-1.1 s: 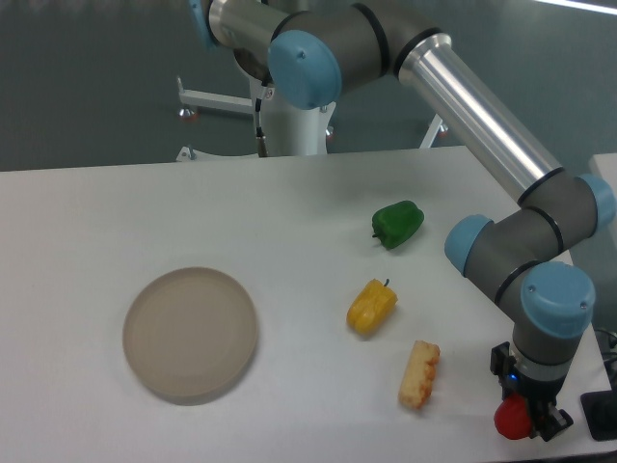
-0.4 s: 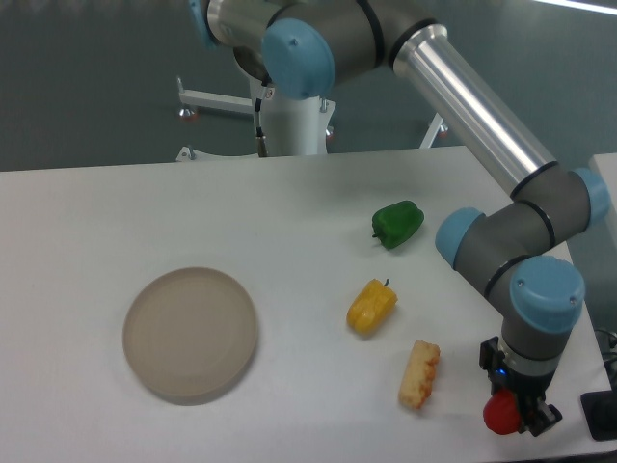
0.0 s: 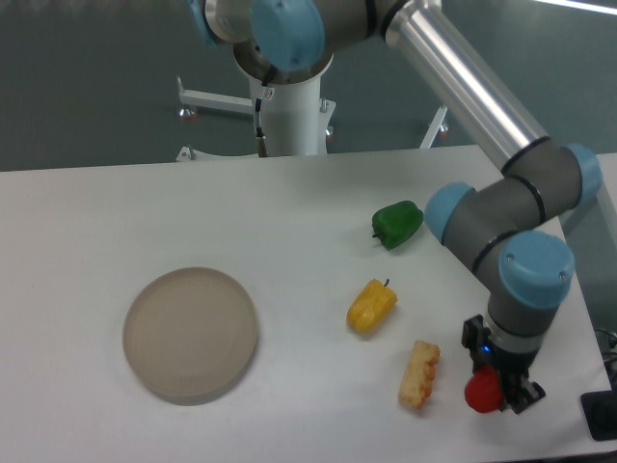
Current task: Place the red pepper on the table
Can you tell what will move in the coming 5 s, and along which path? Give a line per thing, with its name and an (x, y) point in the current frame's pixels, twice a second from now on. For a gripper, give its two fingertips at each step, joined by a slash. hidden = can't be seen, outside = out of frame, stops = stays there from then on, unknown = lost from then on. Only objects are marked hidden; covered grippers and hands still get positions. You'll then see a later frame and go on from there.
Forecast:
red pepper: (488, 387) (446, 332) (374, 312) (341, 342) (330, 346) (320, 345) (314, 349) stops
gripper: (501, 400)/(484, 378) (456, 341)/(439, 321) (384, 321)/(364, 305) (353, 353)/(334, 341) (342, 353)/(322, 342) (332, 351)/(312, 340) (325, 354)/(306, 342) (326, 357)/(304, 344) (334, 360)/(295, 337) (340, 357)/(295, 330) (406, 326)/(361, 294)

